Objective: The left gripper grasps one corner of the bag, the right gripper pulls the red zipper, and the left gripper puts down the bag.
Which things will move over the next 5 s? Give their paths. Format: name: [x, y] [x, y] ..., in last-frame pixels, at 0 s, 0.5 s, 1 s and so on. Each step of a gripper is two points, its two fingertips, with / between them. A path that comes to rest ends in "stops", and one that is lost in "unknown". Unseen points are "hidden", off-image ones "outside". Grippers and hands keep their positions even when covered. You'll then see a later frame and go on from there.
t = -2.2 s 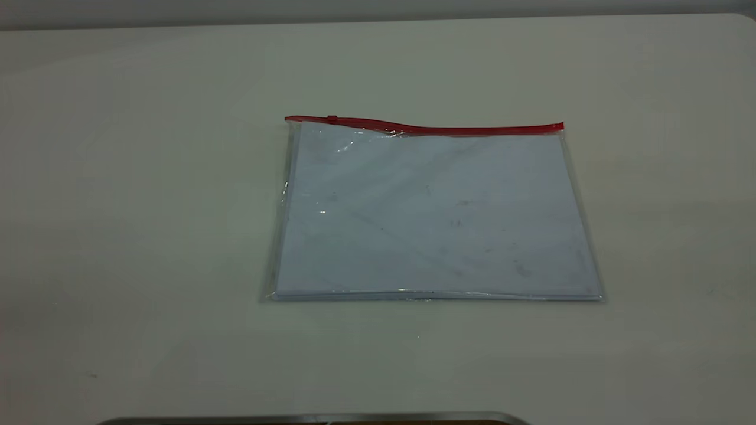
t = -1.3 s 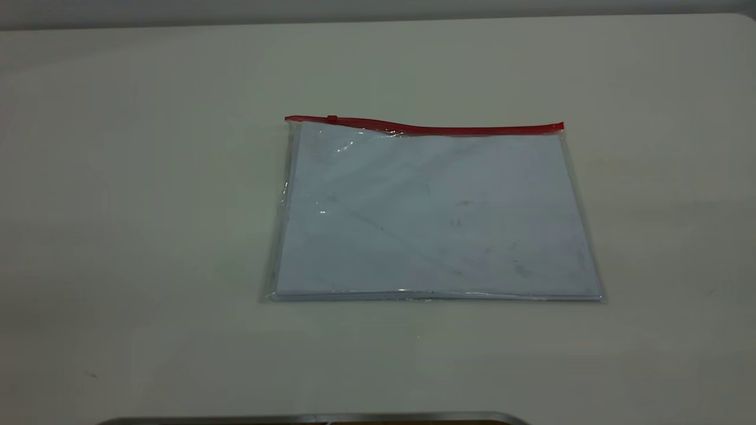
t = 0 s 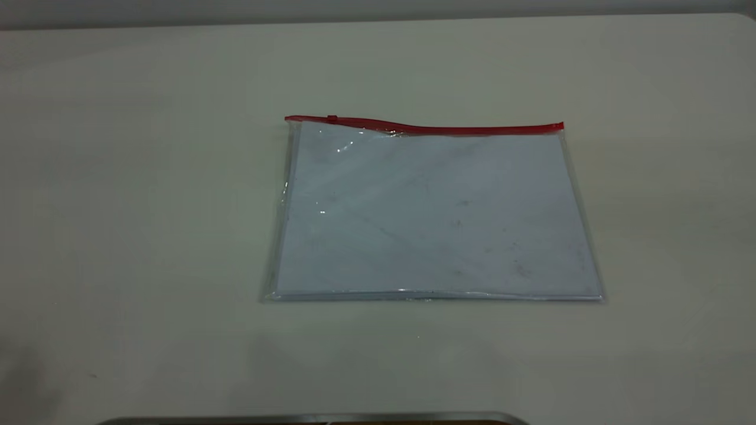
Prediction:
clear document bag with red zipper: [433, 212] [433, 212] [433, 212] [433, 212] [433, 212] [441, 215] [452, 218] [462, 216] [451, 209] [441, 205] [448, 211]
robot's left gripper: outside [23, 4]/outside [210, 91]/[242, 78] [272, 127]/[304, 124] [282, 151]/[314, 143] [298, 148]/[329, 138] [314, 159]/[329, 154] [332, 141]/[333, 141] [331, 101]/[331, 101] [329, 120]/[331, 120] [323, 125]/[346, 127]
robot's right gripper: outside outside outside [753, 46]/outside [685, 56]/[740, 41] [683, 56]/[738, 41] [683, 56]/[738, 41] [683, 57]/[737, 41] [647, 34]/[694, 17] [631, 29]/[677, 15] [631, 30]/[676, 16]

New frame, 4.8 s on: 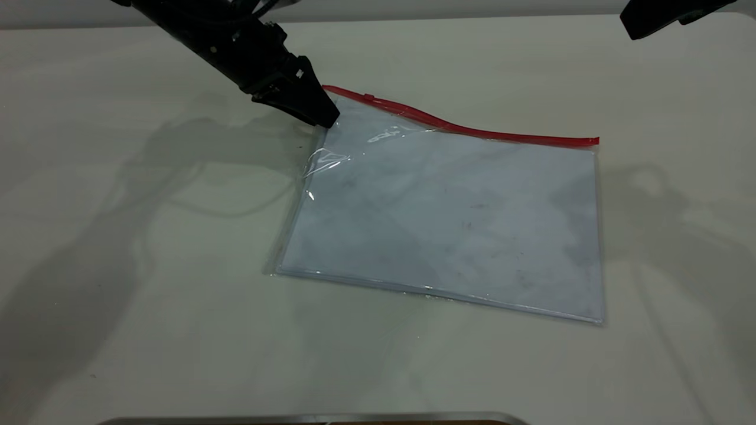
clear document bag with red zipper: [446, 209] [450, 214] [450, 214] [438, 206] [413, 190] [400, 179] [431, 196] [449, 209] [459, 212] [462, 212] [466, 211]
robot's left gripper: [322, 118]/[337, 121] [326, 129]/[351, 127] [325, 131]/[352, 125] [340, 143]/[360, 135] [346, 101]/[347, 101] [343, 68]/[343, 71] [391, 74]/[389, 77] [417, 85]/[415, 88] [422, 82]/[421, 84] [427, 78]/[426, 81] [430, 76]/[429, 78]
robot's right gripper: [631, 30]/[676, 16] [631, 30]/[676, 16] [631, 30]/[676, 16] [631, 30]/[676, 16] [623, 21]/[665, 3] [521, 42]/[547, 25] [470, 60]/[491, 42] [461, 69]/[484, 55] [462, 67]/[479, 60] [455, 64]/[469, 59] [455, 63]/[465, 60]

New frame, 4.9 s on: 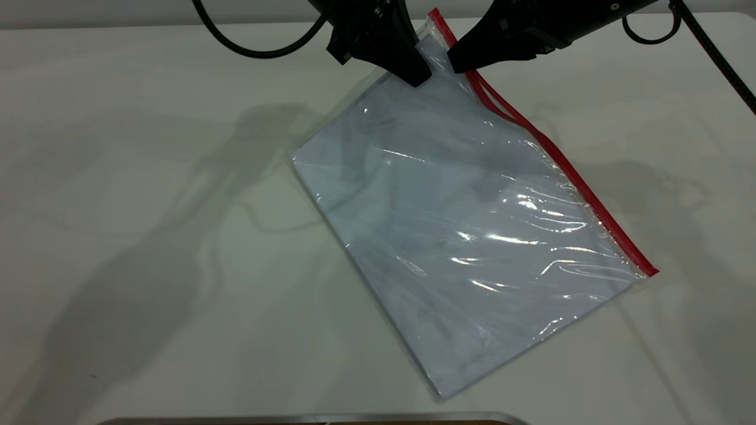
clear document bag with red zipper: [465, 211] [468, 211] [467, 211] [468, 212] [469, 213] [473, 218] [457, 222] [432, 216] [407, 210] [383, 203] [384, 209]
robot's left gripper: [430, 76]/[429, 79] [430, 76]/[429, 78] [431, 77]/[430, 79] [432, 78]/[432, 80] [435, 78]/[435, 80] [437, 78]/[438, 80] [418, 81]/[419, 82] [377, 73]/[378, 74] [348, 81]/[349, 82] [343, 81]/[346, 83] [307, 45]/[327, 58]
robot's right gripper: [453, 63]/[466, 59] [461, 62]/[465, 61] [470, 62]/[472, 62] [484, 84]/[485, 83] [501, 104]/[503, 103] [532, 134]/[533, 133] [539, 156]/[540, 155] [544, 167]/[545, 166] [570, 188]/[572, 187] [575, 193]/[580, 189] [548, 146]/[575, 132]

